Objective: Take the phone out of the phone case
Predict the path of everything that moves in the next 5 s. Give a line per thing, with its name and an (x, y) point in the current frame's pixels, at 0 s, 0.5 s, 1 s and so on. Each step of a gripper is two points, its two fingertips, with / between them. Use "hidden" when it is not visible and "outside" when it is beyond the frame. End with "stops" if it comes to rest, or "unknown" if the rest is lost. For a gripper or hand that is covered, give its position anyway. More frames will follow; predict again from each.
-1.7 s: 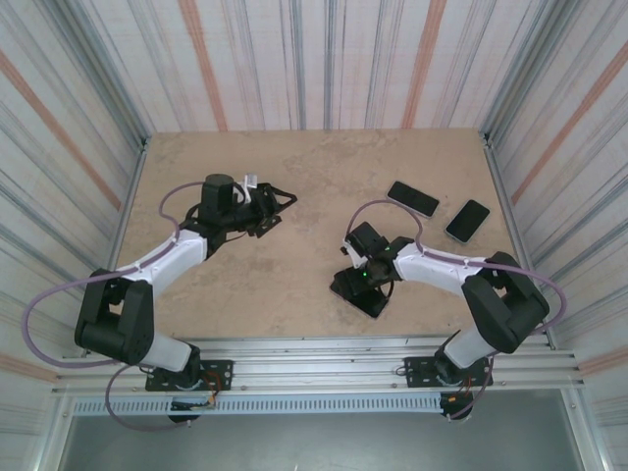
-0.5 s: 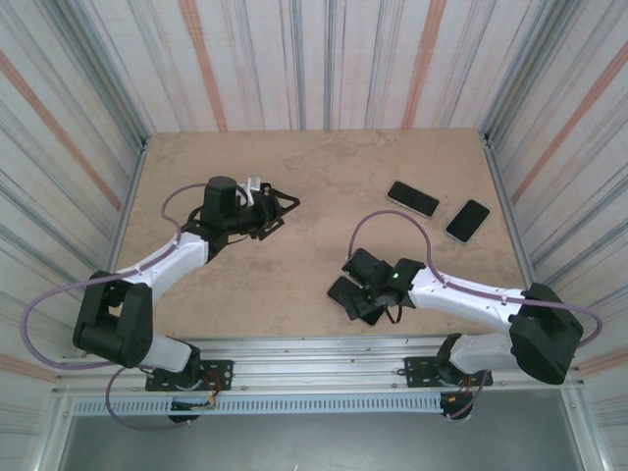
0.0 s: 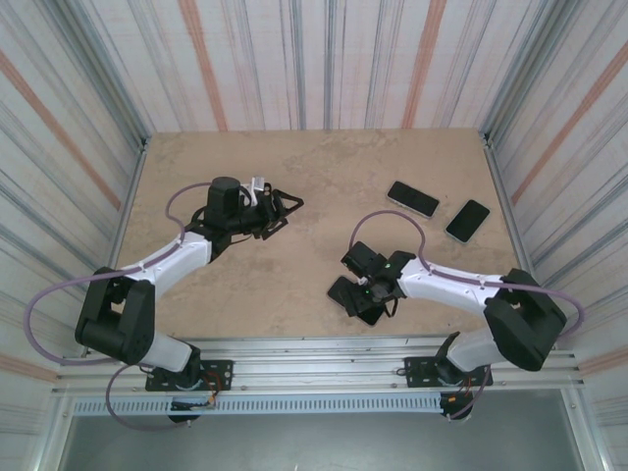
black phone with purple edges: (356, 301) (355, 303) (353, 305) (352, 304) (355, 295) (358, 287) (359, 275) (356, 262) (354, 255) (355, 250) (345, 223)
clear phone case with white ring: (356, 301) (355, 303) (353, 305) (352, 304) (355, 295) (358, 287) (359, 275) (356, 262) (354, 255) (355, 250) (345, 223)
robot's left gripper: (287, 221)/(302, 203) (287, 221)/(302, 203) (289, 221)/(304, 205) (289, 221)/(304, 205) (289, 222)/(304, 206) (290, 224)/(305, 208) (307, 245)/(324, 234) (336, 242)/(352, 239) (343, 238)/(351, 237) (350, 235)/(352, 234) (334, 210)/(336, 209)
robot's right gripper: (348, 306)/(379, 293) (343, 310)/(373, 296) (342, 321)/(372, 306) (346, 320)/(371, 308) (344, 318)/(369, 306) (351, 305)/(377, 300) (350, 290)/(374, 289) (344, 270)/(367, 271) (343, 266)/(366, 267) (344, 265)/(366, 266) (343, 243)/(365, 245)

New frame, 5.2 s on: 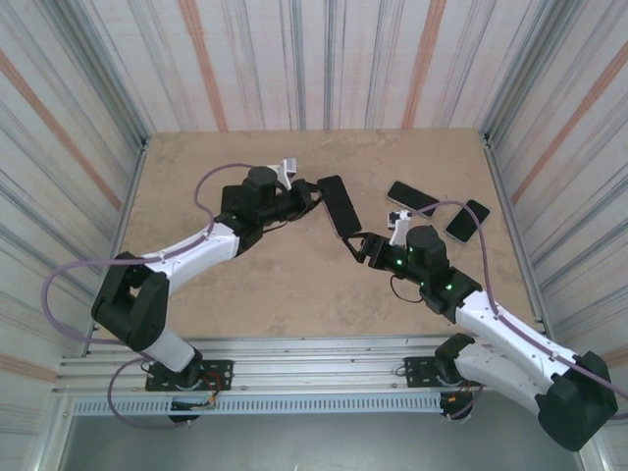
black phone with purple edges: (339, 206) (345, 189) (349, 176) (350, 171) (350, 170) (347, 172) (341, 176) (335, 180) (333, 184) stops
clear phone case with white ring: (339, 206) (345, 189) (349, 176) (350, 171) (350, 170) (347, 172) (341, 176) (335, 180) (333, 184) stops
robot's left gripper: (327, 192)/(328, 190) (332, 174)/(333, 172) (332, 167)/(332, 165) (332, 164)/(332, 162) (332, 163)/(331, 160) (330, 164)/(330, 161) (327, 164)/(328, 163) (324, 162)/(324, 163) (321, 169)/(321, 171) stops
robot's right gripper: (344, 238)/(362, 243) (350, 215)/(353, 219) (354, 207)/(355, 209) (356, 204)/(357, 204) (356, 204)/(358, 203) (357, 203)/(359, 203) (366, 205)/(373, 202) (355, 224)/(358, 216) (342, 228)/(342, 223) (337, 232)/(337, 226) (335, 231)/(335, 227)

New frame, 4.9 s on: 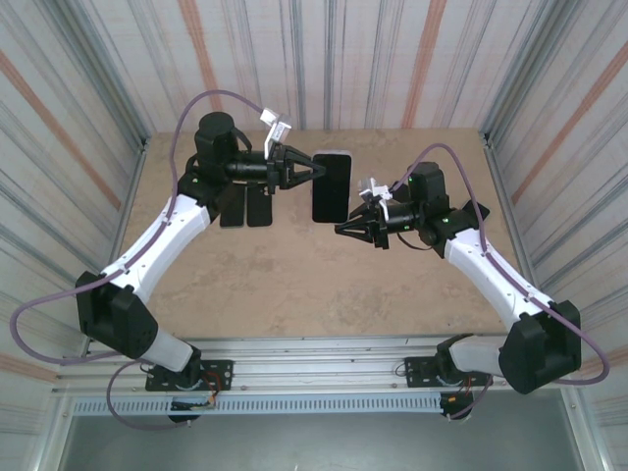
black phone with purple edges: (332, 187) (331, 189) (329, 188) (330, 187) (331, 185) (333, 184) (336, 184) (343, 173) (350, 163) (350, 156) (353, 157)
clear phone case with white ring: (332, 187) (331, 188) (329, 188) (330, 187) (331, 185) (333, 184) (336, 184) (343, 173) (350, 163) (350, 156) (353, 158)
robot's left gripper: (324, 169)/(323, 171) (323, 170)/(323, 172) (324, 169)/(323, 170) (324, 165)/(324, 167) (326, 163)/(325, 165) (328, 162)/(328, 164) (331, 163)/(331, 165) (336, 152)/(336, 152) (341, 143)/(341, 143) (339, 136)/(339, 136) (341, 135)/(340, 135)
robot's right gripper: (336, 231)/(335, 227) (335, 231)/(334, 227) (331, 230)/(331, 226) (330, 225)/(331, 221) (333, 217)/(334, 213) (333, 218)/(334, 214) (334, 218)/(335, 212) (341, 215)/(343, 208) (349, 206)/(352, 200) (351, 198)/(354, 193) (353, 193)/(354, 189)

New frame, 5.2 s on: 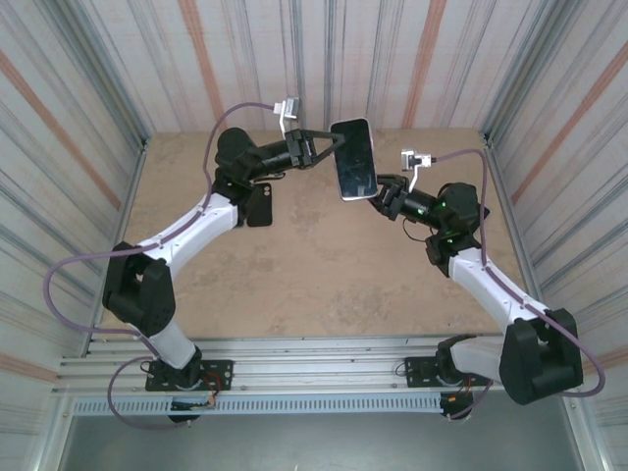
black phone with purple edges: (354, 159) (352, 162) (349, 165) (348, 167) (351, 166) (347, 168) (343, 169) (343, 170) (347, 167) (347, 166) (306, 178)
clear phone case with white ring: (354, 160) (352, 163) (349, 167) (348, 170) (351, 169) (347, 171) (344, 172) (344, 175) (348, 174) (354, 176) (350, 185)
robot's left gripper: (343, 139)/(343, 139) (339, 141)/(339, 140) (336, 147)/(336, 140) (330, 161)/(333, 145) (328, 193)/(334, 175) (341, 197)/(346, 180) (344, 197)/(348, 181) (338, 191)/(340, 180) (342, 181)/(342, 179) (342, 182)/(342, 180) (301, 192)/(302, 190)
robot's right gripper: (354, 181)/(355, 178) (357, 171)/(357, 171) (353, 175)/(353, 176) (352, 176)/(352, 177) (355, 174)/(355, 176) (348, 178)/(348, 180) (348, 177)/(348, 179) (345, 181)/(345, 183) (347, 180)/(348, 182) (357, 184)/(358, 185) (356, 192)/(356, 194)

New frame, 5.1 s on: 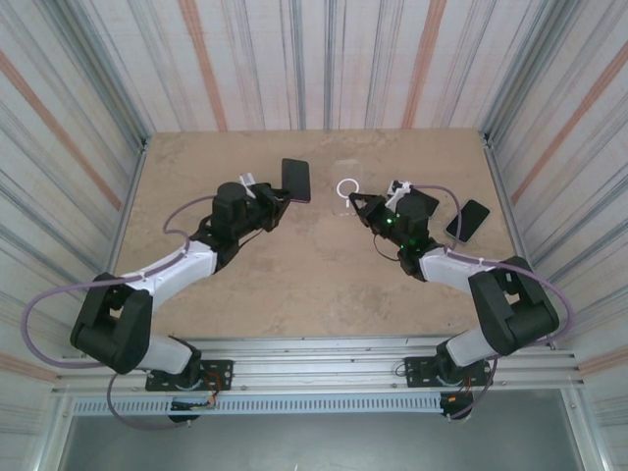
black phone with purple edges: (296, 181) (296, 189) (296, 195) (296, 198) (294, 200) stops
clear phone case with white ring: (348, 187) (336, 194) (327, 200) (324, 203) stops
robot's left gripper: (292, 194)/(293, 192) (290, 207)/(290, 205) (292, 205)/(293, 203) (291, 207)/(292, 202) (288, 217)/(293, 202) (285, 222)/(291, 205) (282, 223)/(289, 206) (281, 223)/(289, 205) (276, 208)/(288, 188) (291, 206)/(307, 188) (298, 209)/(315, 192)
robot's right gripper: (351, 196)/(352, 197) (335, 202)/(336, 204) (329, 203)/(330, 204) (327, 209)/(328, 210) (326, 204)/(327, 205) (324, 206)/(325, 207) (321, 205)/(324, 208) (319, 208)/(329, 212) (323, 199)/(345, 202) (372, 193)/(398, 186) (398, 195)/(422, 186)

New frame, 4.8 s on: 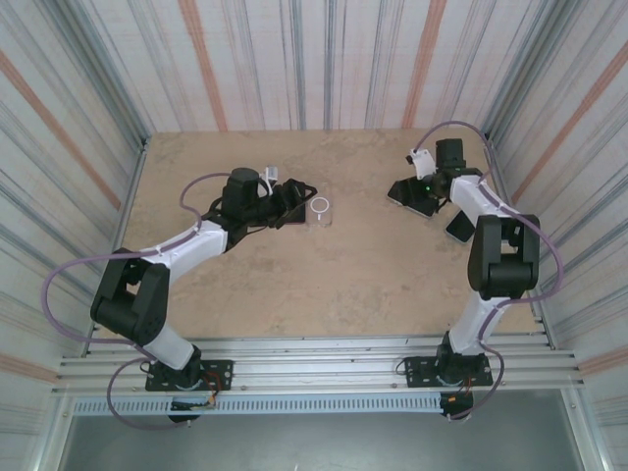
black phone in pale case: (413, 199) (413, 199) (413, 200) (411, 201) (408, 205) (406, 207) (404, 209) (403, 210) (401, 211) (394, 206) (380, 203)
robot's left gripper: (299, 209)/(315, 191) (298, 210)/(315, 192) (298, 211)/(315, 194) (298, 211)/(315, 194) (298, 212)/(316, 195) (297, 216)/(315, 199) (297, 215)/(314, 199) (297, 216)/(314, 199) (301, 213)/(318, 197) (317, 207)/(334, 193) (343, 197)/(357, 187)
robot's right gripper: (394, 194)/(419, 185) (400, 197)/(424, 186) (397, 199)/(418, 186) (395, 207)/(414, 193) (394, 217)/(413, 200) (394, 218)/(412, 201) (396, 221)/(412, 205) (396, 221)/(411, 207) (393, 221)/(409, 208) (386, 213)/(403, 203) (368, 208)/(384, 198)

